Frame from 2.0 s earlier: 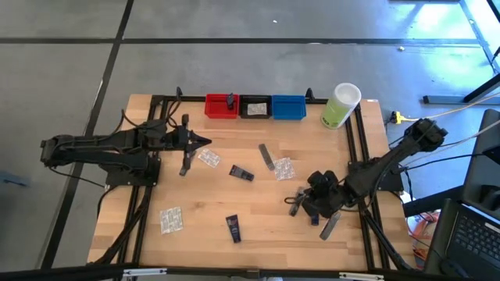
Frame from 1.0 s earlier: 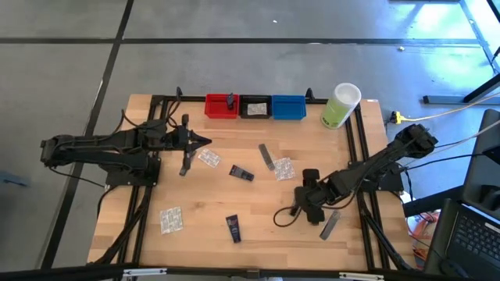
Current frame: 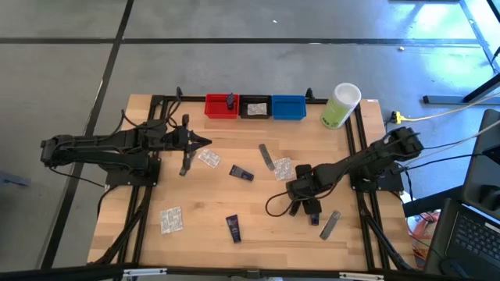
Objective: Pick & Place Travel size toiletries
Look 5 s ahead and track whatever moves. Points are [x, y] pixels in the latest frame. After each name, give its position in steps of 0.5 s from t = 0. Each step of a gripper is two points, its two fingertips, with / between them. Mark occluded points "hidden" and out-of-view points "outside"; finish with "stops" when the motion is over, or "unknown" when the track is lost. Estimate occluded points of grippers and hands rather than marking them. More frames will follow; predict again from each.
gray nail file: [297, 201] [296, 204] [292, 210] [291, 211] [290, 205] [289, 196] [285, 180] [284, 161] [284, 138] [285, 127] [285, 128]
robot's right gripper: [303, 201]/[300, 187] [302, 201]/[299, 189] [299, 198]/[299, 195] [300, 199]/[300, 199] [300, 199]/[300, 199] [300, 189]/[300, 189] [295, 168]/[295, 168] [293, 150]/[293, 150] [292, 129]/[292, 129] [293, 115]/[293, 115] [291, 103]/[291, 103]

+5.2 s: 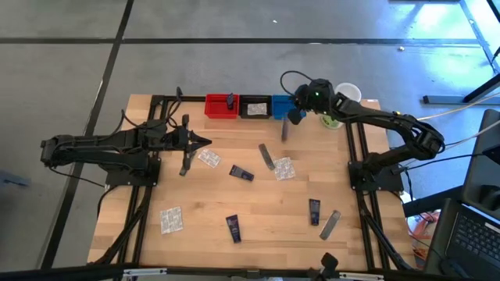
gray nail file: [285, 128] [285, 135] [284, 142] stops
robot's right gripper: [289, 98]/[289, 98] [283, 106]/[283, 106] [290, 136]/[291, 134] [302, 158]/[303, 155] [307, 175]/[309, 170] [320, 198]/[321, 194] [336, 218]/[336, 210] [342, 224]/[340, 211] [339, 226]/[338, 214] [332, 221]/[332, 221] [330, 227]/[330, 227]

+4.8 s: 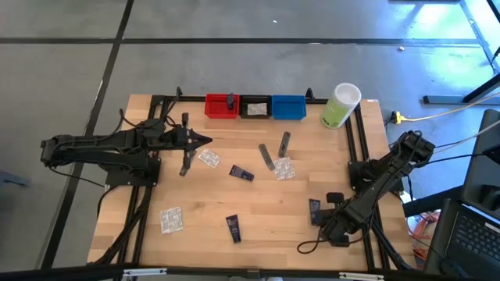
gray nail file: hidden [316, 243] [295, 225] [281, 205] [279, 201] [279, 201] [280, 200] [280, 200] [279, 199] [277, 197] [275, 195]
robot's right gripper: [331, 222]/[331, 222] [318, 239]/[318, 239] [295, 223]/[295, 223] [278, 196]/[278, 196] [280, 186]/[280, 186] [293, 192]/[293, 187] [288, 197]/[286, 186] [290, 199]/[288, 189] [290, 198]/[288, 192] [289, 197]/[288, 196] [286, 197]/[286, 197]

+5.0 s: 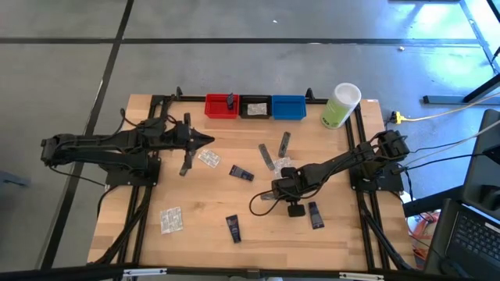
gray nail file: [275, 195] [272, 198] [270, 200] [268, 202] [268, 202] [262, 203] [259, 204] stops
robot's left gripper: [215, 140]/[215, 140] [235, 162]/[234, 166] [239, 185]/[239, 187] [252, 193]/[252, 196] [254, 193]/[253, 196] [249, 195]/[249, 198] [250, 193]/[248, 202] [252, 200]/[250, 209] [251, 203]/[249, 211] stops
robot's right gripper: [286, 197]/[286, 197] [282, 202]/[282, 202] [281, 206]/[281, 206] [275, 206]/[275, 206] [282, 205]/[282, 205] [274, 207]/[274, 207] [274, 207]/[274, 207] [274, 206]/[274, 206] [273, 205]/[273, 205] [270, 204]/[270, 204] [263, 215]/[263, 215]

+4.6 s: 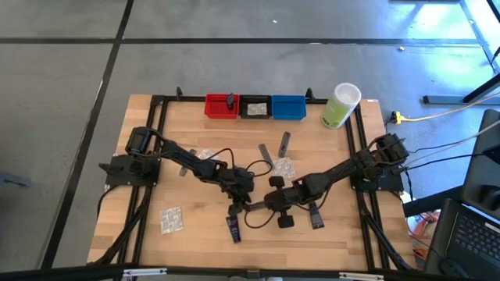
robot's left gripper: [249, 204]/[248, 211] [250, 204]/[250, 210] [255, 206]/[255, 212] [256, 209]/[256, 215] [255, 211]/[254, 217] [253, 208]/[253, 213] [252, 201]/[252, 208] [246, 192]/[247, 199] [248, 199]/[249, 206] [250, 198]/[251, 205] [251, 201]/[252, 208]
robot's right gripper: [267, 208]/[267, 208] [263, 215]/[263, 215] [265, 217]/[265, 217] [265, 214]/[265, 214] [262, 208]/[262, 208] [261, 209]/[261, 209] [261, 210]/[261, 210] [261, 210]/[261, 210] [261, 209]/[261, 209] [259, 205]/[259, 205] [258, 204]/[258, 204]

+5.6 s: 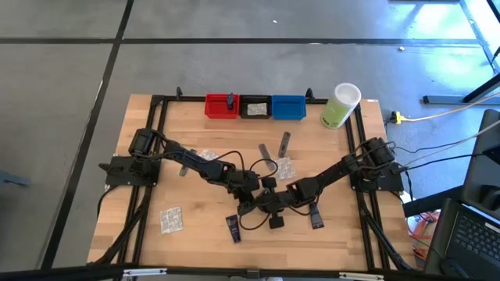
robot's right gripper: [256, 198]/[256, 198] [254, 194]/[254, 194] [266, 197]/[266, 197] [271, 205]/[271, 205] [271, 204]/[271, 204] [266, 205]/[266, 205] [264, 202]/[264, 202] [263, 203]/[263, 203] [263, 203]/[263, 203] [263, 203]/[263, 203] [264, 209]/[264, 209]

